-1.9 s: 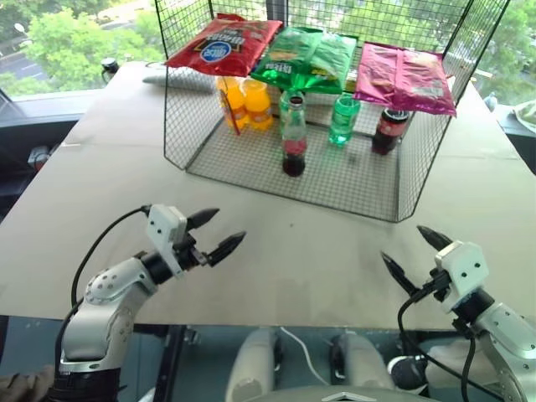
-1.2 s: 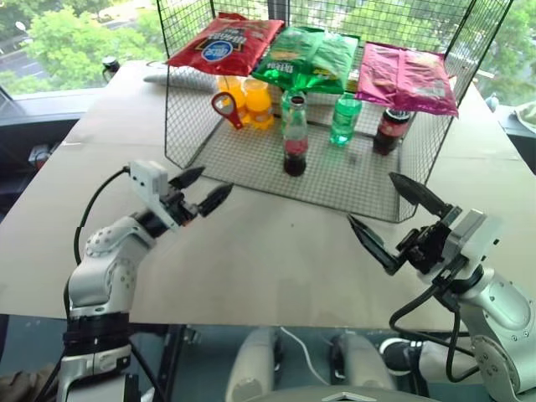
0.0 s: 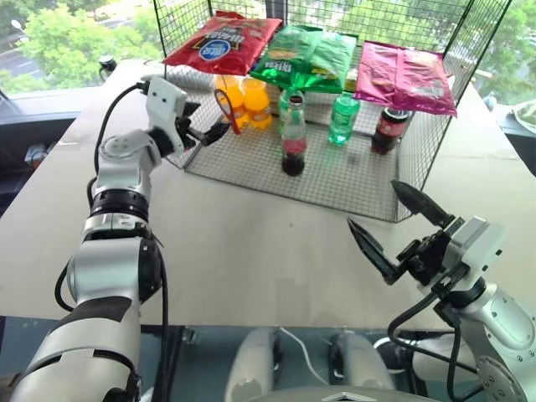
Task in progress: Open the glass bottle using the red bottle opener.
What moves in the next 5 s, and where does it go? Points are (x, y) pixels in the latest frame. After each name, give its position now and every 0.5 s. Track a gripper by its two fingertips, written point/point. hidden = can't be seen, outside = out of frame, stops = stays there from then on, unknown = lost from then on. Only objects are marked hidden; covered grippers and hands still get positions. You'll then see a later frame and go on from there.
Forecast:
red bottle opener: (227, 110) (228, 109) (228, 106) (228, 102) (250, 134) (273, 166) (288, 188) (293, 192) (296, 196) (296, 198) (328, 211)
left gripper: (201, 104)/(230, 123) (205, 100)/(234, 120) (215, 102)/(230, 113) (222, 103)/(227, 107) (243, 133)/(248, 138) (264, 163)/(268, 168) (280, 182)/(283, 188) (284, 186)/(288, 193) (287, 190)/(291, 196) (287, 193)/(291, 199) (268, 159)/(277, 188)
right gripper: (391, 180)/(347, 217) (391, 187)/(347, 223) (393, 183)/(347, 219) (394, 180)/(348, 216) (364, 188)/(328, 222) (333, 196)/(308, 228) (309, 201)/(291, 232) (302, 204)/(284, 229) (294, 208)/(281, 223) (291, 217)/(286, 223) (322, 225)/(316, 230)

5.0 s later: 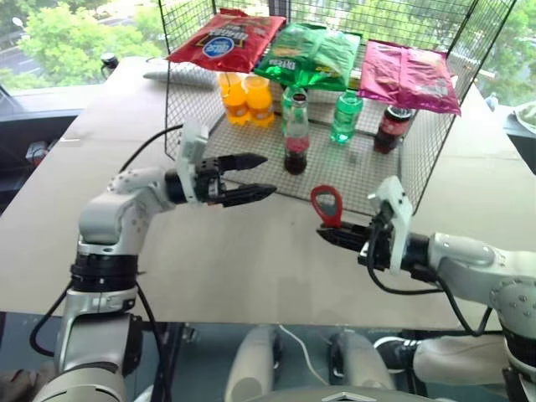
red bottle opener: (328, 211) (349, 218) (369, 225) (374, 225) (376, 223) (374, 224) (365, 207) (352, 183) (338, 163) (322, 167) (310, 168)
glass cola bottle: (294, 139) (295, 138) (297, 137) (298, 137) (298, 140) (295, 185) (296, 200) stops
red bottle cap: (296, 100) (298, 99) (300, 98) (301, 98) (293, 98) (291, 146) (300, 166) (300, 164) (300, 163) (296, 164) (289, 165)
left gripper: (268, 159)/(277, 188) (275, 137)/(291, 162) (282, 115)/(305, 136) (290, 120)/(313, 136) (295, 124)/(315, 146) (294, 168)/(312, 191) (291, 175)/(312, 204) (294, 172)/(312, 197) (296, 169)/(312, 191) (296, 170)/(313, 192) (294, 165)/(315, 188)
right gripper: (322, 225)/(316, 230) (343, 228)/(337, 233) (364, 231)/(358, 236) (368, 231)/(363, 235) (371, 229)/(365, 232) (370, 229)/(364, 233) (364, 211)/(358, 216) (354, 185)/(350, 191) (344, 162)/(340, 169) (332, 159)/(328, 169) (321, 158)/(318, 168)

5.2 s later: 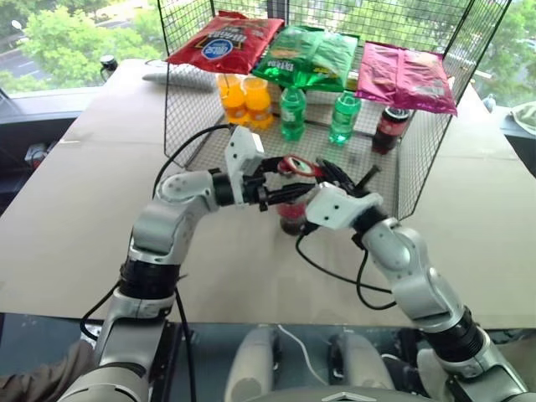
red bottle opener: (306, 168) (314, 166) (317, 165) (313, 164) (316, 156) (316, 158) (315, 163) (311, 168) (311, 169) (315, 165) (318, 159)
red bottle cap: (286, 165) (293, 161) (295, 159) (290, 162) (293, 166) (294, 165) (297, 164) (297, 167) (298, 167) (302, 165) (306, 161)
left gripper: (293, 162)/(316, 185) (296, 161)/(317, 184) (298, 161)/(317, 184) (297, 160)/(318, 187) (301, 156)/(319, 193) (293, 162)/(311, 196) (294, 175)/(308, 197) (294, 176)/(308, 199) (295, 176)/(308, 199) (298, 175)/(311, 197) (301, 174)/(314, 195)
right gripper: (317, 158)/(315, 168) (324, 159)/(320, 168) (326, 158)/(322, 167) (323, 157)/(320, 166) (325, 149)/(322, 158) (325, 150)/(322, 159) (324, 156)/(321, 164) (319, 158)/(317, 168) (321, 158)/(318, 168) (326, 150)/(324, 160) (328, 142)/(327, 153)

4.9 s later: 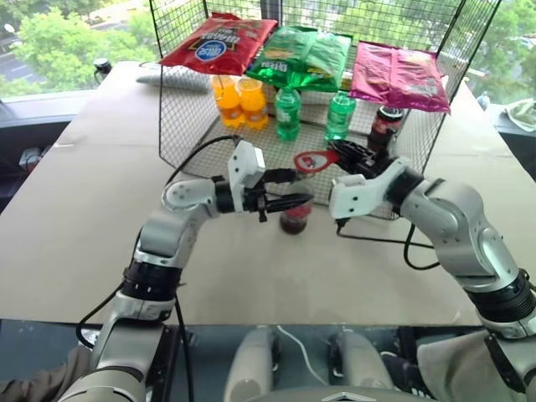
red bottle opener: (318, 160) (315, 157) (310, 157) (331, 117) (353, 200) (345, 230) (343, 237) stops
red bottle cap: (306, 162) (305, 159) (301, 157) (237, 305) (240, 321) stops
left gripper: (301, 174)/(314, 196) (301, 172)/(312, 193) (299, 172)/(312, 193) (302, 171)/(312, 192) (302, 170)/(313, 191) (302, 170)/(313, 191) (298, 172)/(310, 194) (288, 173)/(306, 201) (286, 172)/(306, 207) (281, 183)/(299, 218) (242, 210)/(260, 240)
right gripper: (329, 142)/(328, 153) (325, 140)/(324, 150) (320, 138)/(320, 148) (343, 113)/(340, 122) (344, 214)/(339, 218) (335, 243)/(330, 246) (333, 244)/(324, 249) (366, 222)/(342, 239) (369, 208)/(342, 230) (374, 208)/(346, 234) (428, 246)/(394, 274)

